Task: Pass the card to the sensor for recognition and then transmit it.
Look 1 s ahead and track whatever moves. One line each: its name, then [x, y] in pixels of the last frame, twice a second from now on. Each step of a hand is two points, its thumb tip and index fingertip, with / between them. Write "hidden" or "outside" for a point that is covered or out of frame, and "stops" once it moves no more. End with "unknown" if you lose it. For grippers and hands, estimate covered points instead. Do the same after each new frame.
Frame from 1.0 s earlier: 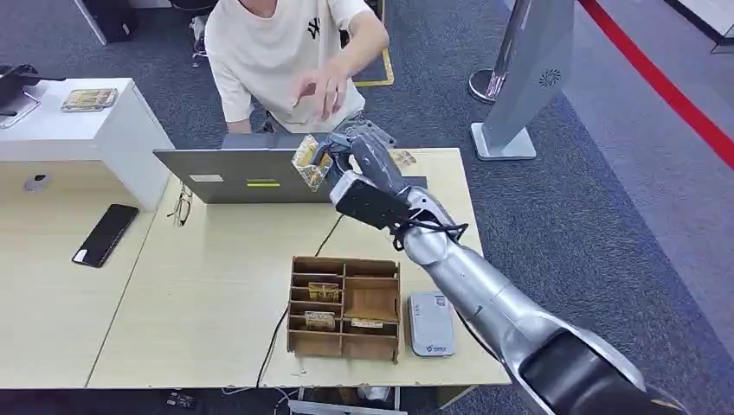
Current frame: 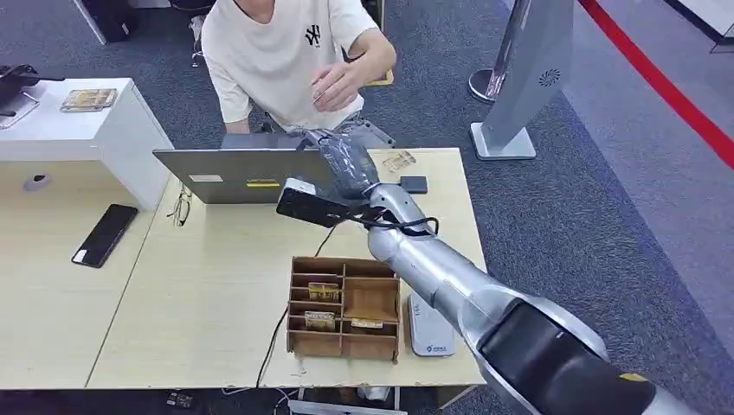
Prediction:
yellow patterned card: [322, 89] [406, 149] [411, 148]
left hand (gray robot hand): [306, 177]/[298, 142] [291, 229]/[290, 144] [350, 226]/[326, 155]
hand (human hand) on the right: [315, 87]/[313, 80] [405, 141]/[415, 143] [411, 139]/[423, 141]

